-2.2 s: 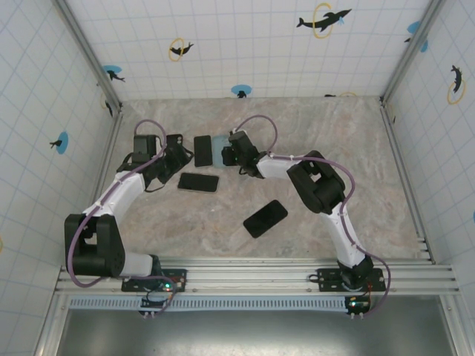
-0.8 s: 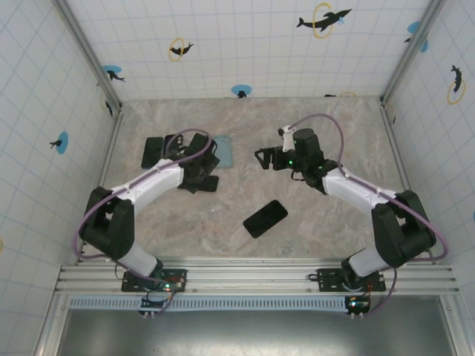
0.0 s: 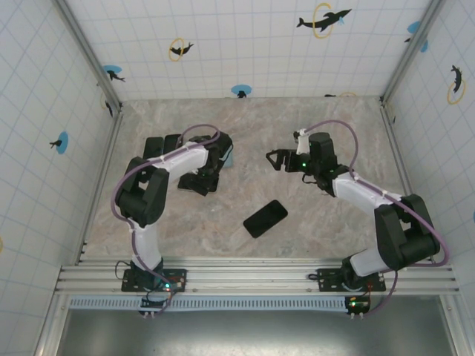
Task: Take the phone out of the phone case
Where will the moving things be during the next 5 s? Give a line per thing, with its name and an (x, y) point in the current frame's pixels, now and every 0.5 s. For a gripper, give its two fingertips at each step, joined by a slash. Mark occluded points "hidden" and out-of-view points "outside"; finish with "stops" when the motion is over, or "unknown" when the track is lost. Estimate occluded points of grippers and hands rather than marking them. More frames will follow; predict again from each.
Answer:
black phone in pale case: (198, 182) (197, 182) (197, 184) (201, 176) (205, 165) (210, 161) (229, 168) stops
robot's left gripper: (200, 192)/(212, 172) (200, 195)/(212, 175) (200, 195)/(211, 177) (200, 194)/(209, 179) (203, 181)/(212, 163) (211, 174)/(219, 156) (216, 175)/(222, 161) (218, 177)/(232, 156) (219, 180)/(234, 162) (221, 179)/(236, 163) (221, 181)/(235, 166)
robot's right gripper: (267, 155)/(286, 155) (267, 156)/(285, 157) (267, 157)/(283, 159) (266, 156)/(282, 158) (256, 159)/(267, 163) (243, 164)/(253, 169) (242, 163)/(251, 169) (260, 155)/(270, 161) (267, 156)/(277, 163) (270, 156)/(279, 164) (273, 157)/(281, 165)

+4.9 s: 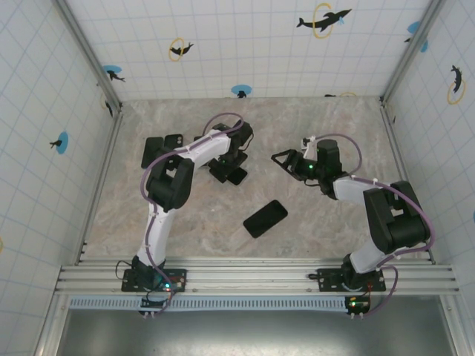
black phone in pale case: (229, 170) (227, 170) (226, 162) (231, 156) (238, 153) (245, 149) (250, 143) (256, 137) (257, 163) (248, 170) (248, 169)
robot's left gripper: (221, 181)/(236, 165) (222, 180)/(234, 167) (219, 171)/(232, 157) (230, 159)/(242, 142) (238, 158)/(249, 140) (238, 159)/(249, 141) (232, 152)/(248, 130) (226, 128)/(250, 134) (233, 133)/(244, 157) (238, 148)/(243, 169) (240, 154)/(243, 171)
robot's right gripper: (272, 157)/(281, 165) (275, 156)/(283, 165) (271, 156)/(278, 164) (250, 161)/(256, 167) (247, 156)/(250, 159) (247, 156)/(249, 157) (256, 153)/(258, 154) (266, 144)/(267, 143) (267, 166)/(268, 164) (259, 172)/(259, 169) (260, 174)/(260, 171)

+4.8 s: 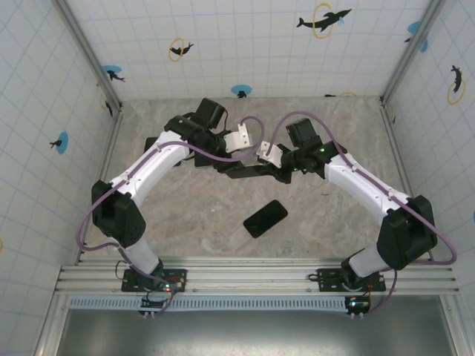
black phone in pale case: (248, 171) (247, 167) (247, 168) (244, 171) (241, 173) (241, 172) (241, 171) (242, 167) (251, 143) (260, 128) (267, 122)
robot's left gripper: (240, 152)/(243, 170) (242, 162)/(243, 177) (244, 166)/(245, 177) (246, 159)/(247, 170) (246, 160)/(247, 171) (245, 162)/(246, 172) (246, 166)/(247, 170) (248, 165)/(248, 167) (254, 144)/(255, 145) (254, 118)/(256, 118) (265, 117)/(266, 116)
robot's right gripper: (259, 172)/(259, 169) (257, 167)/(258, 164) (256, 171)/(256, 167) (256, 173)/(256, 170) (254, 174)/(254, 171) (253, 174)/(254, 171) (254, 172)/(255, 169) (252, 173)/(254, 164) (269, 165)/(278, 151) (287, 147)/(295, 147) (282, 144)/(283, 148)

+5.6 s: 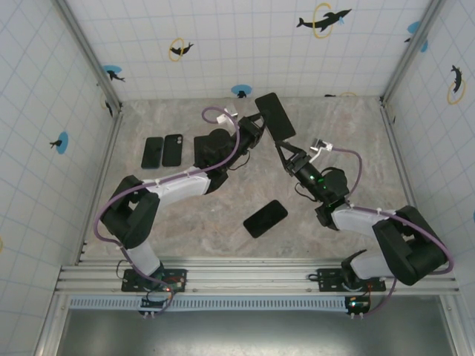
black phone in pale case: (275, 116) (276, 116) (277, 116) (277, 117) (278, 118) (280, 119) (282, 120) (281, 119) (279, 122) (276, 125) (274, 128)
robot's left gripper: (268, 114)/(269, 112) (268, 112)/(268, 111) (271, 113)/(271, 112) (270, 114)/(270, 113) (271, 115)/(271, 114) (273, 117)/(273, 116) (277, 117)/(277, 115) (276, 115)/(276, 114) (273, 112)/(273, 112) (274, 120)/(275, 121) (271, 122)/(271, 123)
robot's right gripper: (278, 141)/(277, 143) (277, 140)/(276, 141) (276, 138)/(276, 139) (275, 139)/(275, 140) (276, 141)/(276, 142) (275, 147)/(276, 146) (277, 148)/(278, 147) (279, 153)/(282, 153) (278, 161)/(284, 155) (273, 162)/(276, 154) (273, 159)/(274, 153)

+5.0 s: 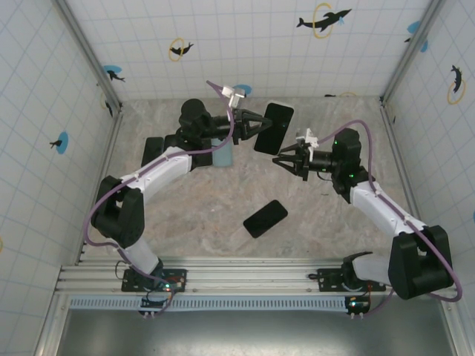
robot's right gripper: (273, 159)/(274, 153) (272, 159)/(273, 154) (272, 159)/(273, 154) (271, 159)/(272, 154) (271, 159)/(272, 155) (270, 158)/(271, 155) (274, 144)/(274, 144) (276, 147)/(279, 140) (268, 165)/(269, 155) (268, 160)/(268, 156) (266, 157)/(267, 154)

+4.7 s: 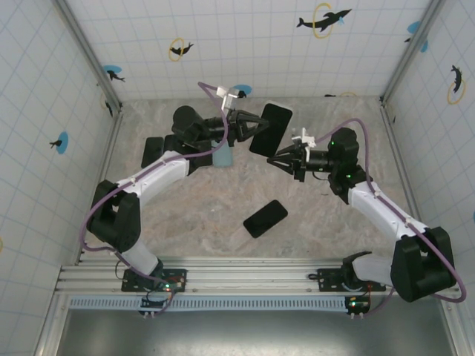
black phone in pale case: (271, 130) (267, 126) (266, 117) (271, 126) (267, 120) (264, 118) (265, 116) (267, 116) (268, 116) (269, 118) (269, 120)
robot's left gripper: (269, 123)/(269, 124) (265, 120)/(265, 122) (264, 111)/(264, 113) (274, 128)/(274, 129) (263, 109)/(263, 109) (261, 110)/(261, 109) (261, 109)/(261, 108) (260, 107)/(260, 106) (263, 109)/(263, 108) (262, 113)/(261, 111) (268, 126)/(270, 117)
robot's right gripper: (267, 159)/(268, 156) (266, 154)/(267, 151) (266, 145)/(267, 142) (273, 126)/(273, 126) (289, 131)/(294, 126) (283, 132)/(286, 131) (282, 132)/(284, 131) (279, 131)/(281, 131) (273, 132)/(274, 133) (274, 128)/(273, 129) (277, 129)/(276, 131)

